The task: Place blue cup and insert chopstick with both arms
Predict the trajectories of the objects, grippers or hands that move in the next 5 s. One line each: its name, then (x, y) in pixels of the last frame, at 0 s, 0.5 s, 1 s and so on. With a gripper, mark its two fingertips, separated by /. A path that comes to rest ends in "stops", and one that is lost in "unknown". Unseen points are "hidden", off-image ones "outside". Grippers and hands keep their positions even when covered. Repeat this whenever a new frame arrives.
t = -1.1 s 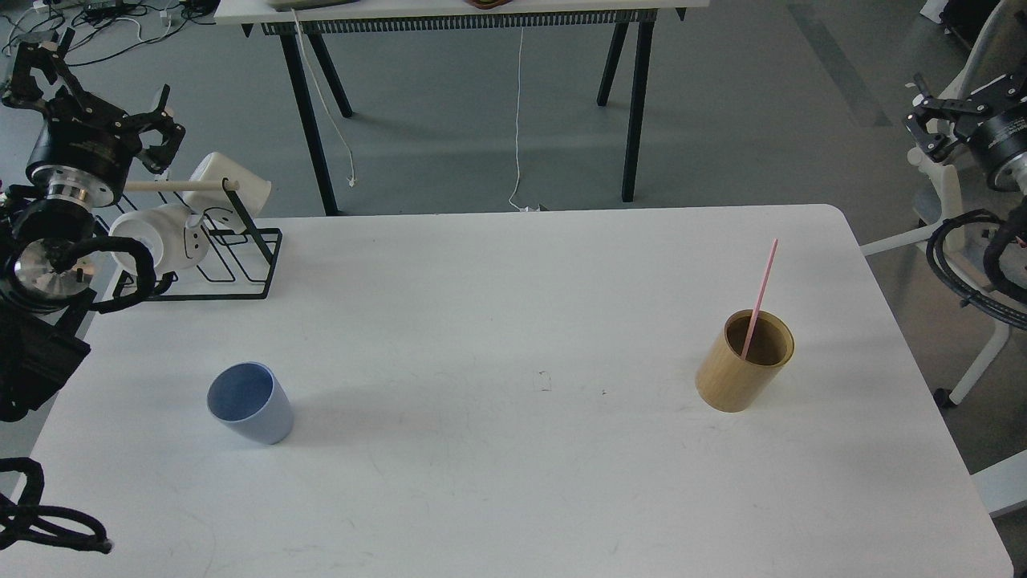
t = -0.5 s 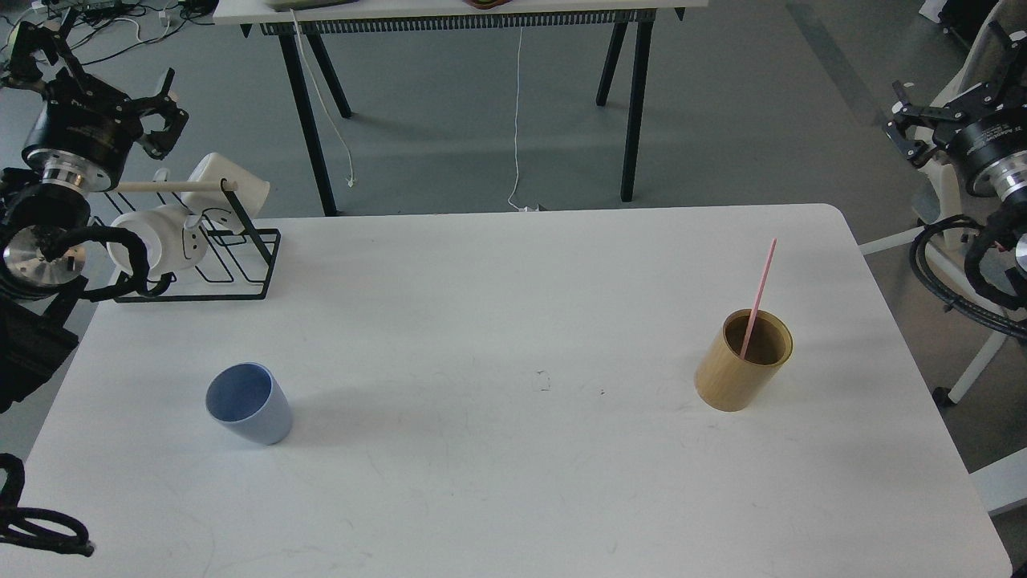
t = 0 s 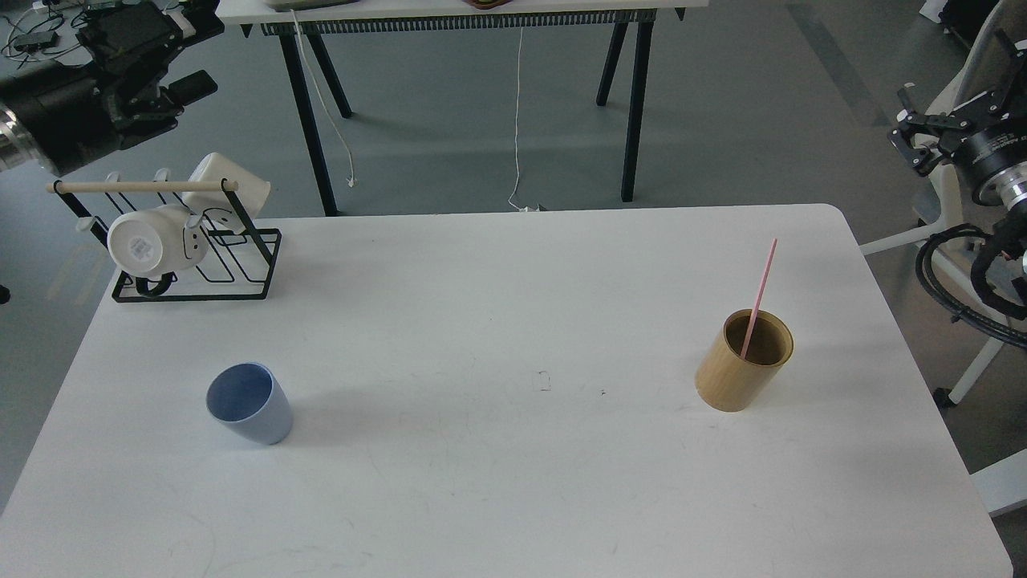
blue cup: (250, 403) (250, 403) (250, 403) (250, 403) (266, 382) (284, 358) (471, 303) (549, 344) (543, 375) (542, 386) (542, 389)
robot's left gripper: (212, 22)/(210, 82) (268, 246)/(223, 236) (216, 382)/(177, 348) (232, 376)/(209, 358) (230, 377)/(217, 368) (249, 347)/(246, 345) (478, 266)/(476, 264) (538, 316)/(535, 313) (527, 356)/(522, 349) (541, 318)/(516, 288) (512, 68)/(481, 96)
robot's right gripper: (994, 32)/(905, 85) (998, 21)/(908, 75) (985, 26)/(897, 79) (1008, 12)/(914, 64) (1005, 21)/(912, 72) (1013, 16)/(918, 67) outside/(951, 2) outside outside outside/(941, 0) outside/(955, 53)

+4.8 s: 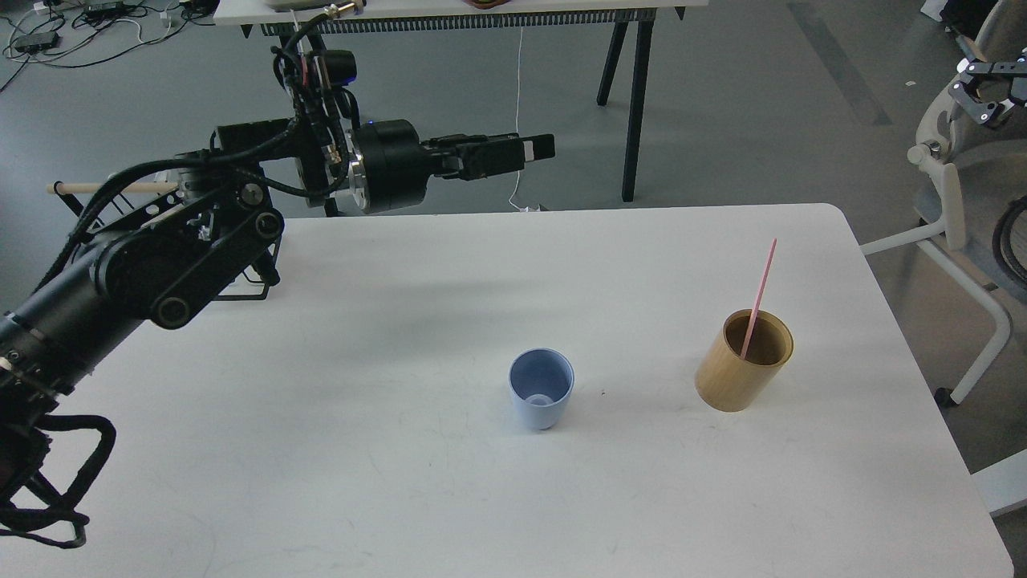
pink chopstick: (754, 318) (754, 318) (754, 318) (753, 318) (751, 318) (752, 282) (723, 158) (559, 240) (552, 279) (546, 318) (526, 344)
robot's left gripper: (552, 160)/(507, 152) outside outside/(202, 39) (112, 14)/(194, 67) (115, 14)/(196, 68) (90, 10)/(174, 64) (77, 7)/(163, 63) (61, 7)/(148, 63) (60, 5)/(148, 61) (59, 4)/(146, 61) (72, 7)/(158, 63)
robot's right gripper: outside/(967, 26) outside/(926, 83) (848, 129)/(875, 166) (772, 255)/(810, 259) (730, 275)/(739, 274) (757, 252)/(759, 251) (708, 78)/(710, 78) (540, 202)/(542, 201) (521, 249)/(526, 248) (514, 271)/(551, 263) (622, 15)/(647, 66)

